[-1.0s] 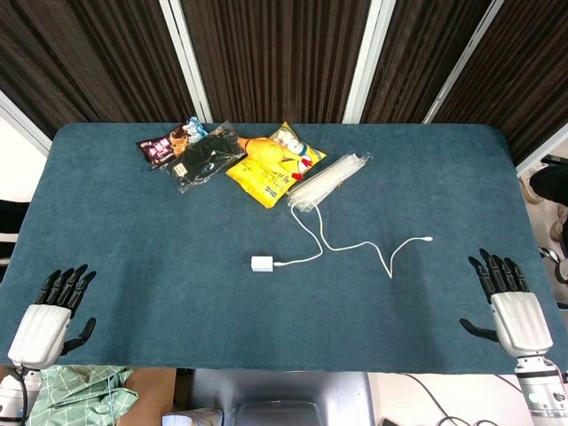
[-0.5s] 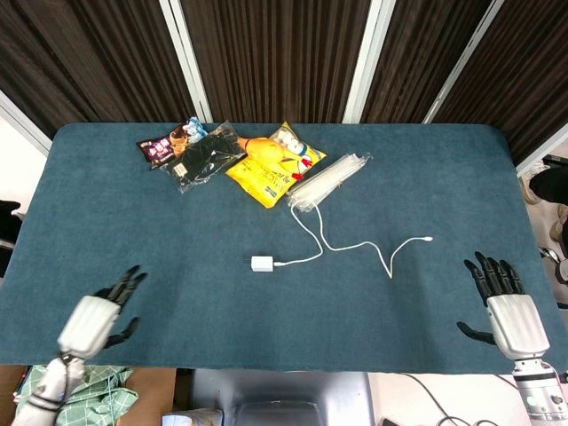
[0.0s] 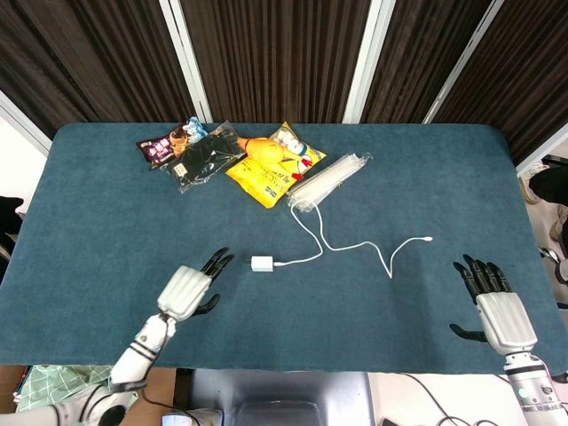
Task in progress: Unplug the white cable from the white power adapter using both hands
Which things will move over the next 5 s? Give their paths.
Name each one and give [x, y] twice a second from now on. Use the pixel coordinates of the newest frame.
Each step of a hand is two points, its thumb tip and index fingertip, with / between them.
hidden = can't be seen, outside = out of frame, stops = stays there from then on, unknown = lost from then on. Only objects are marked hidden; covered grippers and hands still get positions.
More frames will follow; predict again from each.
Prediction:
white power adapter: [262, 264] [262, 264] [262, 264] [265, 263] [267, 272] [263, 277] [258, 275] stops
left robot hand: [218, 295]/[233, 256] [251, 286]/[264, 248] [258, 276]/[267, 251] [264, 273]/[269, 250] [267, 281]/[270, 258] [262, 285]/[266, 263] stops
right robot hand: [450, 325]/[454, 263] [451, 325]/[454, 263] [455, 323]/[460, 260] [454, 322]/[459, 259] [393, 316]/[395, 269] [326, 298]/[324, 278] [296, 281]/[295, 267] [288, 277]/[288, 264] [274, 282]/[276, 269] [274, 279]/[275, 270] [273, 277]/[275, 269]

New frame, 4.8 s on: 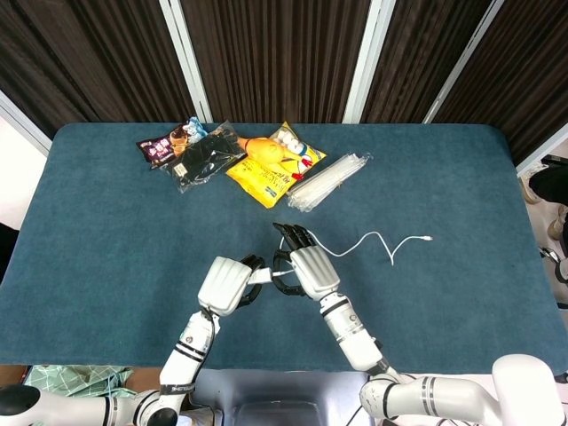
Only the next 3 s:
white power adapter: [260, 276] [257, 277] [245, 269] [235, 270] [233, 274] stops
left robot hand: [260, 285]/[264, 262] [257, 286]/[260, 263] [245, 278]/[249, 254] [235, 278]/[239, 256] [230, 282]/[239, 251] [223, 278]/[236, 240] [130, 305]/[137, 260]
right robot hand: [273, 278]/[275, 270] [273, 277]/[276, 269] [297, 274]/[299, 266] [320, 274]/[322, 266] [334, 274]/[329, 245] [345, 288]/[336, 234] [440, 325]/[440, 264]

